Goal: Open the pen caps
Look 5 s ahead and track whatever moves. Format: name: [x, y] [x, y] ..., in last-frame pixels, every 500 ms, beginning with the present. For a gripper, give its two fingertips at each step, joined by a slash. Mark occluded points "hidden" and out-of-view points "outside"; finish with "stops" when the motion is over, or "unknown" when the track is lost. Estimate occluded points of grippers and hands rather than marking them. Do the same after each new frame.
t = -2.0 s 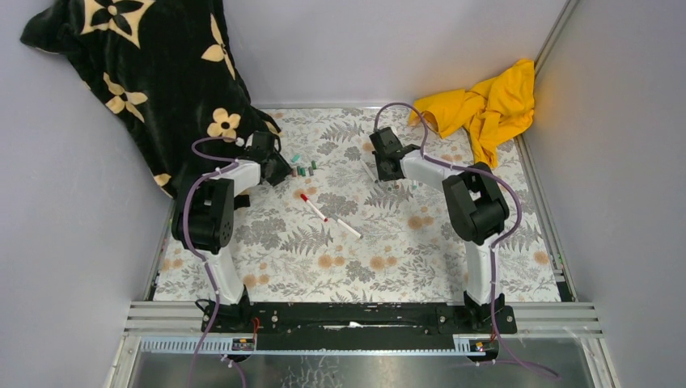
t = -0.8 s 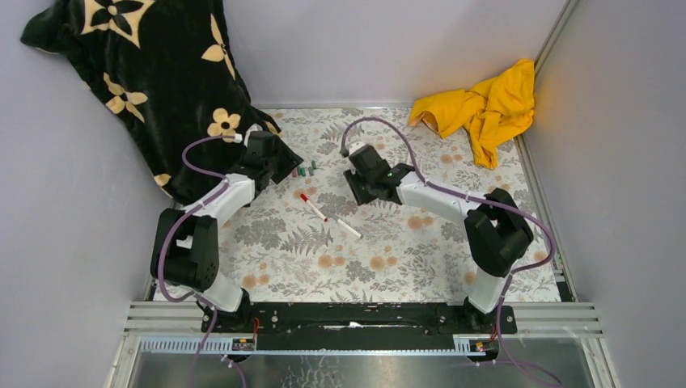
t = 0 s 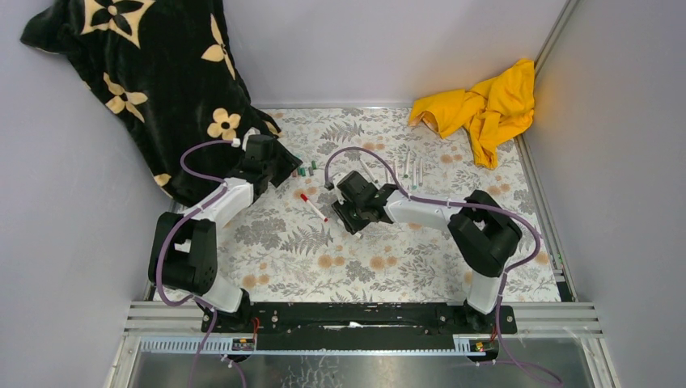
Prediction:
white pen with grey tip: [348, 227] [348, 227] [349, 225] [343, 210] [337, 198] [337, 194] [336, 189] [336, 188] [336, 188] [341, 190] [349, 193]
grey pen cap: [334, 217] [334, 217] [335, 214] [331, 198] [326, 188] hidden hidden hidden hidden hidden [318, 162]
robot's left gripper: [289, 173]/[300, 161] [287, 174]/[298, 162] [289, 174]/[299, 162] [303, 173]/[312, 161] [320, 171]/[328, 162] [324, 175]/[331, 166] [327, 173]/[330, 169] [328, 171]/[328, 171] [331, 171]/[331, 171] [334, 169]/[334, 169] [310, 156]/[310, 156]
robot's right gripper: [347, 229]/[354, 223] [346, 229]/[351, 224] [351, 226]/[351, 226] [341, 208]/[341, 208] [332, 192]/[332, 192] [333, 186]/[333, 186] [333, 185]/[333, 185] [334, 186]/[334, 186] [330, 188]/[335, 185] [335, 184]/[335, 184] [348, 201]/[348, 201]

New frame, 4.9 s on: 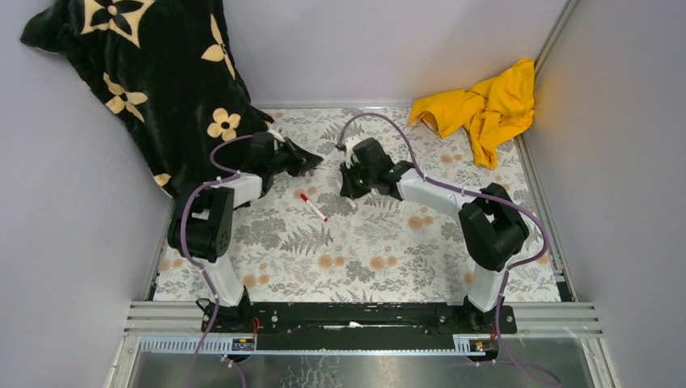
white pen with grey tip: [347, 194] [358, 190] [365, 182] [370, 178] [372, 179] [376, 179] [387, 177] stops
grey pen cap: [322, 161] [299, 166] [299, 182] stops
robot's left gripper: [320, 158]/[320, 158] [299, 159]/[299, 159] [287, 175]/[293, 171] [287, 172]/[293, 167] [292, 174]/[298, 169] [294, 174]/[300, 169] [294, 174]/[300, 169] [294, 174]/[300, 169] [291, 175]/[297, 169] [272, 186]/[284, 172] [269, 188]/[281, 173]
robot's right gripper: [343, 192]/[343, 192] [357, 195]/[357, 195] [364, 187]/[364, 187] [358, 176]/[358, 176] [365, 171]/[365, 171] [376, 172]/[376, 172] [380, 172]/[385, 172] [384, 175]/[390, 174] [350, 174]/[357, 170] [324, 199]/[330, 195] [315, 212]/[321, 206]

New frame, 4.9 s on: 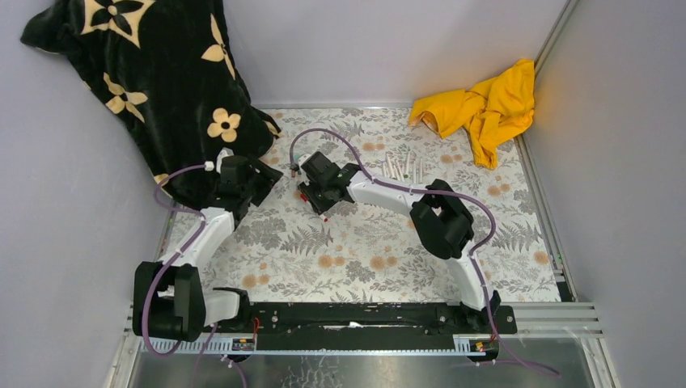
white pen with red tip: [316, 210] [316, 210] [317, 211] [319, 211] [317, 202] [318, 201] [319, 199] [322, 199] [327, 199] [336, 197] [346, 198]
red pen cap: [303, 197] [303, 197] [304, 198] [306, 198] [304, 189] [305, 188] [307, 186] [310, 186] [315, 184] [321, 178] [325, 168]
robot's left gripper: [270, 188]/[281, 173] [268, 190]/[279, 174] [267, 190]/[278, 175] [278, 191]/[288, 177] [299, 192]/[308, 180] [306, 187]/[311, 181] [309, 185]/[311, 183] [312, 183]/[313, 182] [323, 181]/[325, 179] [329, 178]/[330, 177] [330, 167]/[331, 165]
robot's right gripper: [315, 210]/[321, 205] [316, 215]/[322, 210] [319, 212]/[319, 212] [322, 213]/[322, 213] [319, 204]/[319, 204] [321, 201]/[321, 201] [321, 203]/[321, 203] [322, 203]/[325, 201] [324, 196]/[329, 193] [329, 194]/[331, 193] [338, 190]/[339, 190]

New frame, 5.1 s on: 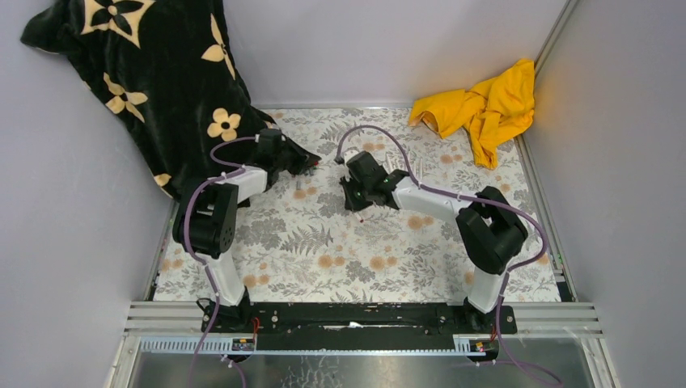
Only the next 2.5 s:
white pen with red tip: [353, 207] [361, 197] [369, 186] [376, 183] stops
red pen cap: [315, 163] [306, 169] [298, 174] stops
robot's left gripper: [318, 159]/[319, 158] [303, 161]/[305, 159] [292, 172]/[297, 169] [290, 176]/[300, 171] [286, 167]/[299, 159] [275, 158]/[296, 145]
robot's right gripper: [348, 204]/[349, 204] [356, 192]/[356, 192] [370, 183]/[370, 183] [374, 181]/[379, 180] [375, 179]/[382, 177] [377, 154]/[398, 152]

